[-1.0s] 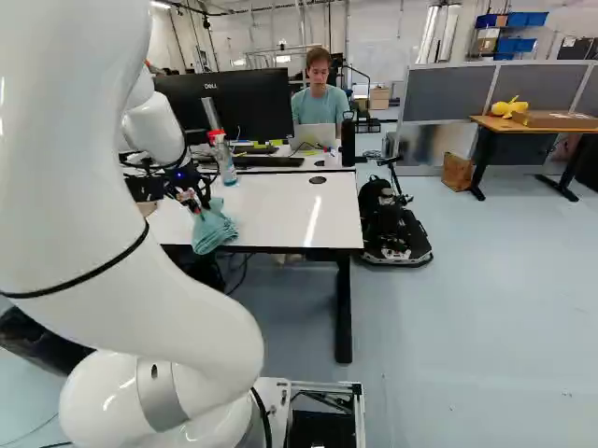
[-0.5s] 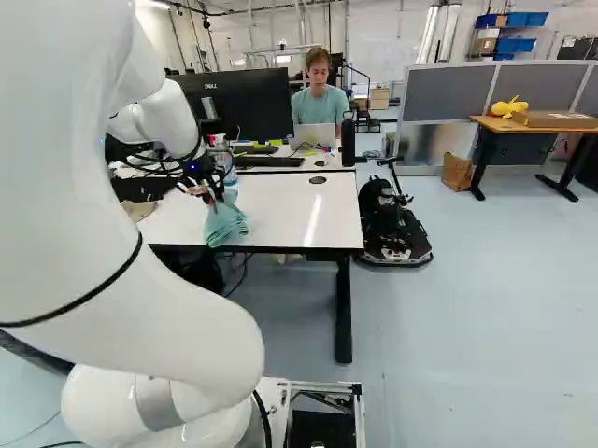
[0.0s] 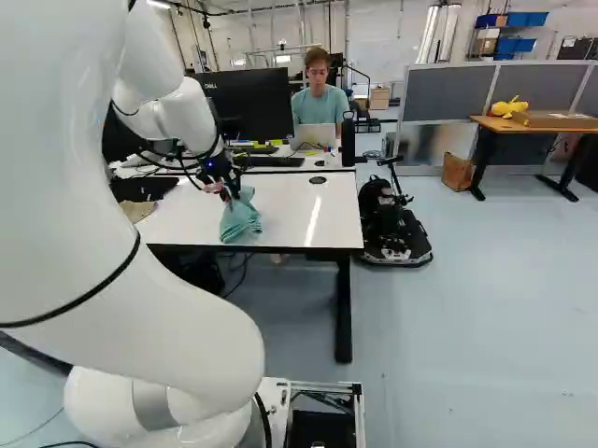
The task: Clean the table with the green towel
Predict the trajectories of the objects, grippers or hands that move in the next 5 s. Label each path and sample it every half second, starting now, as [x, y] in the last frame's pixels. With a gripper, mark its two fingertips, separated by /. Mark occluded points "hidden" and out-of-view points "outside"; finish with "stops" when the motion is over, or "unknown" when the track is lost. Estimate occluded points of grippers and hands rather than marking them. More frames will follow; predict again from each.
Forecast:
green towel: [240, 217] [256, 213] [271, 210] [285, 208] [300, 207] [314, 206] [320, 208] [320, 214] stops
robot's right gripper: [236, 203]/[242, 202] [254, 199]/[259, 198] [270, 196]/[275, 196] [285, 194]/[290, 194] [300, 193]/[305, 193] [315, 193]/[320, 193] [320, 192]/[326, 193] [306, 188]/[340, 192] [303, 184]/[342, 188] [295, 179]/[334, 182] [280, 181]/[319, 182]

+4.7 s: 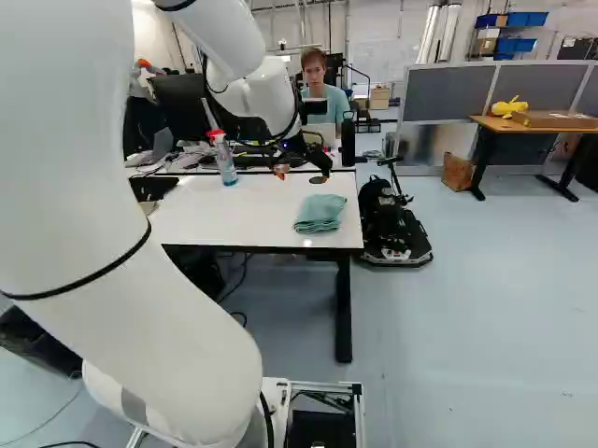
robot's right gripper: [289, 180]/[328, 182] [274, 181]/[313, 182] [259, 182]/[297, 182] [249, 183]/[288, 182] [250, 184]/[289, 183] [251, 187]/[290, 186] [253, 191]/[292, 190] [255, 197]/[294, 196] [257, 204]/[295, 203] [256, 209]/[296, 209] [256, 213]/[296, 213]

